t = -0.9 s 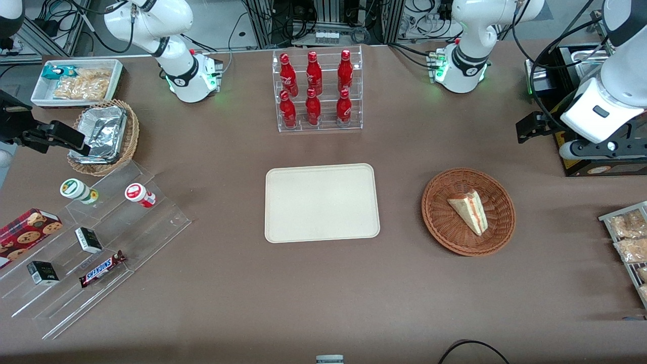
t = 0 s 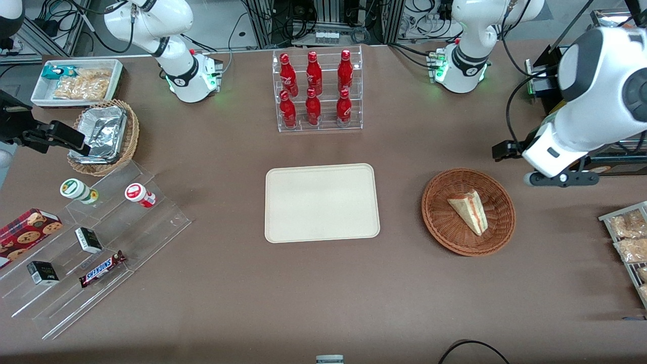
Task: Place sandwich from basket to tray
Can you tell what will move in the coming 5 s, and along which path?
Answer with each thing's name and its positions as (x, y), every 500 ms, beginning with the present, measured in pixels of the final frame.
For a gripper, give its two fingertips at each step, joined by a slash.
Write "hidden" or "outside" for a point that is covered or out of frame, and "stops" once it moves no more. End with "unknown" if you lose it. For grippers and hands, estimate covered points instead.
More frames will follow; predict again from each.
wrapped triangular sandwich: (469, 211) (469, 211) (469, 211) (469, 211) (469, 211) (469, 211) (469, 211) (472, 213) (450, 209) (417, 202) (382, 198)
gripper: (498, 158)/(535, 157) (477, 179)/(509, 178) (463, 187)/(491, 182) (464, 207)/(483, 189) (460, 212)/(479, 194) (461, 212)/(479, 194) (458, 211)/(476, 194) (463, 208)/(470, 202) (477, 200)/(482, 196) (435, 186)/(439, 185) (383, 176)/(388, 177)

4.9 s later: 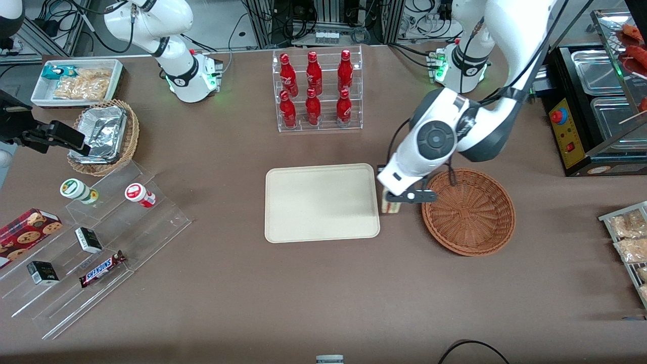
wrapped triangular sandwich: (390, 197) (355, 200) (339, 208) (321, 214) (317, 211) (316, 207) (315, 204) stops
gripper: (394, 177)/(398, 177) (355, 182)/(359, 181) (335, 193)/(339, 192) (317, 200)/(321, 200) (314, 199)/(318, 198) (312, 196)/(316, 195) (310, 190)/(315, 189) (300, 193)/(321, 189) (306, 196)/(334, 189) (366, 204)/(398, 195) (421, 202)/(455, 196)

